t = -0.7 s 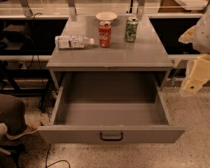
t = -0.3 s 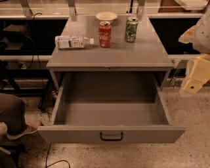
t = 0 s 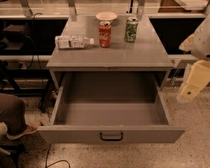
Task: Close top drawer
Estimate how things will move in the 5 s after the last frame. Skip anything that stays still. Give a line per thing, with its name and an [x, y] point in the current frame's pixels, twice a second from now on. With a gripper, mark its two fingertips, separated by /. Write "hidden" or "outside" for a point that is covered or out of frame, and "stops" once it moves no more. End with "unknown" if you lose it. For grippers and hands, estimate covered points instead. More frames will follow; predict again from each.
gray top drawer: [112, 107] [112, 107] [112, 107] [112, 107] [112, 107] [112, 107] [112, 107] [111, 107] [111, 104] [111, 101] [111, 100]
robot gripper: [179, 48]/[181, 100] [163, 112]/[165, 128] [157, 134]/[158, 137] [153, 137]/[154, 139] [146, 142]/[147, 144] [143, 145]/[145, 148] [144, 146]/[146, 149] [142, 142]/[144, 145] [136, 136]/[138, 139] [131, 131]/[133, 134] [130, 128]/[132, 132]

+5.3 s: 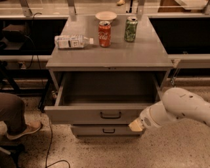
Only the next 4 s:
gray top drawer: [111, 98] [110, 94] [110, 91] [110, 89] [110, 89] [110, 88] [110, 87] stops
robot gripper: [129, 125]/[131, 129] [127, 117]/[128, 121] [124, 109]/[126, 112] [125, 103]/[127, 106] [125, 100]/[127, 104] [125, 99]/[127, 102] [126, 97]/[127, 101] [126, 96]/[127, 99] [129, 96]/[130, 100]

